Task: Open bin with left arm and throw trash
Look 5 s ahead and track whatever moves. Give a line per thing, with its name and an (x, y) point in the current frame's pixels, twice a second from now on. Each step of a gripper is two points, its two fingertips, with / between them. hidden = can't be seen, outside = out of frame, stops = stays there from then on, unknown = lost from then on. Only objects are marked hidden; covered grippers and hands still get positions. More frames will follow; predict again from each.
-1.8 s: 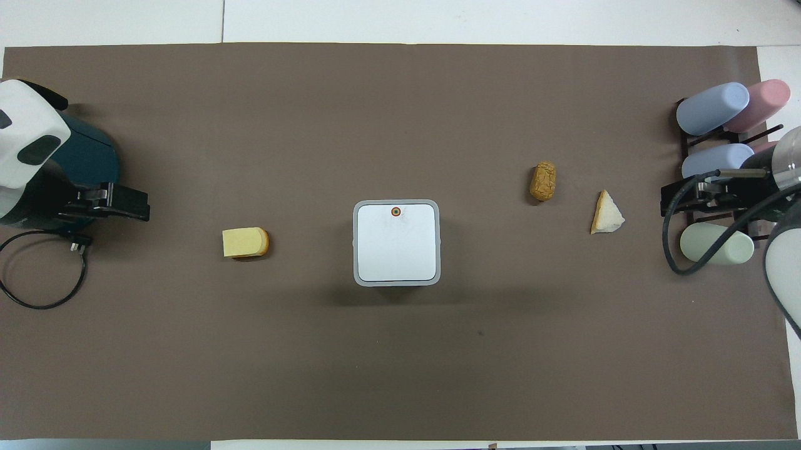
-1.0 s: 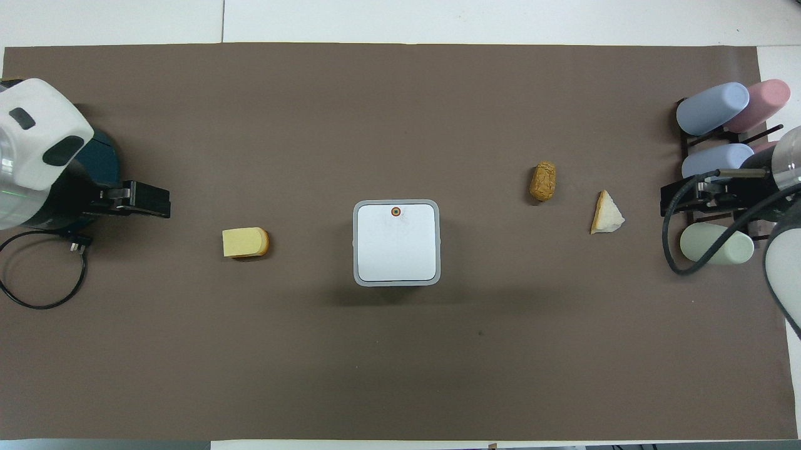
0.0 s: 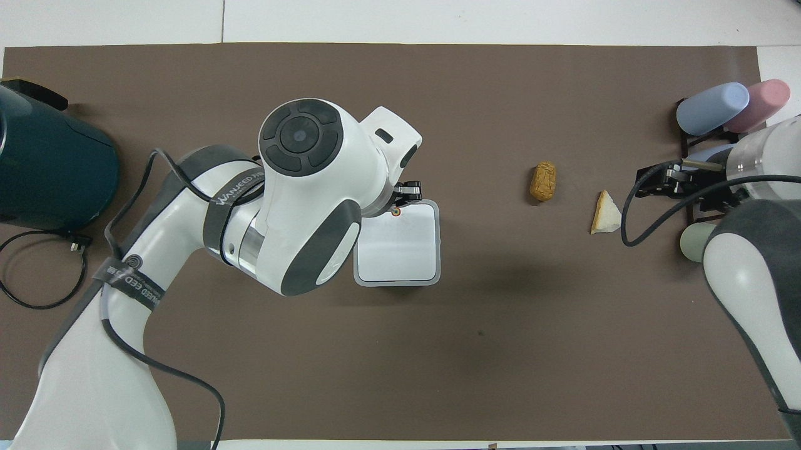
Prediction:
white bin lid: (397, 243) (397, 243) (397, 243) (397, 243) (397, 243) (397, 243) (397, 243) (397, 260) (397, 271) stops
triangular white bread piece: (607, 215) (607, 215) (607, 215) (607, 215) (608, 216) hidden hidden (592, 195) (522, 215) (449, 222) (421, 219)
robot's left gripper: (388, 202)/(387, 202) (387, 201)/(386, 201) (391, 205)/(391, 205) (391, 206)/(390, 206) (391, 206)/(391, 206) (391, 206)/(391, 206) (377, 204)/(377, 204) (297, 202)/(296, 202) (220, 202)/(195, 199) (231, 219)/(187, 199) (268, 243)/(232, 218)
robot's right gripper: (700, 203)/(640, 191) (643, 211)/(601, 184) (622, 236)/(586, 206) (623, 243)/(589, 212) (612, 241)/(592, 221) (605, 230)/(600, 225) (618, 218)/(615, 215) (601, 223)/(597, 220) (500, 248)/(495, 246) (435, 260)/(431, 258) (415, 247)/(411, 245)

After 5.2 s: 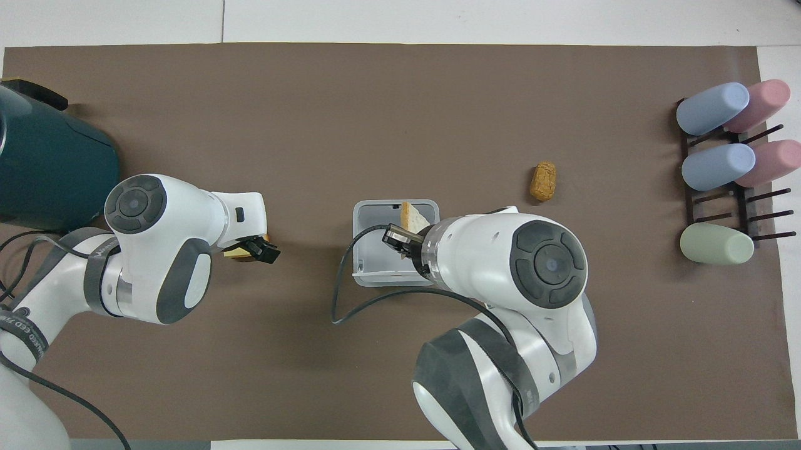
yellow bread chunk: (245, 243) hidden hidden hidden (242, 244) (236, 241) (250, 195) (359, 184) (390, 219) (388, 243) (394, 239)
triangular white bread piece: (414, 220) (407, 221) (402, 237) stops
golden-brown nugget: (542, 181) (542, 181) (542, 181) (542, 181) (542, 181) (542, 181) (542, 181) (545, 189) (552, 184) (571, 194) (567, 204)
robot's left gripper: (268, 246)/(233, 220) (269, 253)/(235, 227) (267, 254)/(234, 227) (263, 254)/(232, 227) (252, 245)/(238, 233) (239, 233)/(233, 229) (241, 190)/(235, 187) (362, 175)/(355, 175) (393, 221)/(386, 221) (401, 232)/(380, 230) (410, 231)/(361, 227)
robot's right gripper: (409, 250)/(405, 248) (408, 256)/(395, 250) (429, 260)/(382, 239) (507, 207)/(460, 194) (562, 170)/(517, 160) (556, 167)/(512, 163) (554, 172)/(517, 171) (550, 180)/(532, 180) (559, 177)/(539, 177) (579, 186)/(557, 186) (575, 193)/(552, 192)

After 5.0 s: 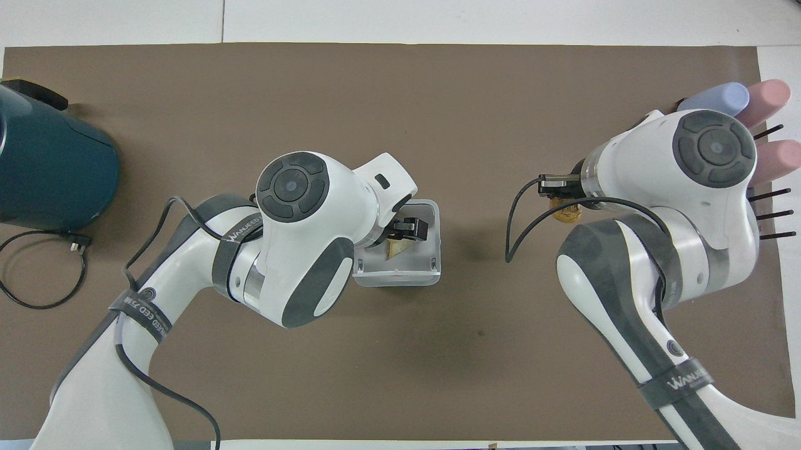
yellow bread chunk: (394, 239) (408, 261) stops
golden-brown nugget: (567, 204) (551, 207) (457, 224) (428, 229) (416, 232) (402, 234) stops
robot's left gripper: (410, 231)/(361, 227) (390, 212)/(340, 211) (197, 168)/(139, 167) (86, 204)/(17, 201) (107, 211)/(37, 209) (127, 203)/(59, 199) stops
robot's right gripper: (574, 193)/(552, 192) (537, 199)/(514, 200) (456, 220)/(435, 219) (442, 223)/(420, 222) (427, 232)/(402, 231) (455, 225)/(406, 222) (557, 187)/(507, 181) (631, 192)/(577, 185) (669, 183)/(607, 178) (697, 176)/(631, 169) (705, 189)/(637, 183)

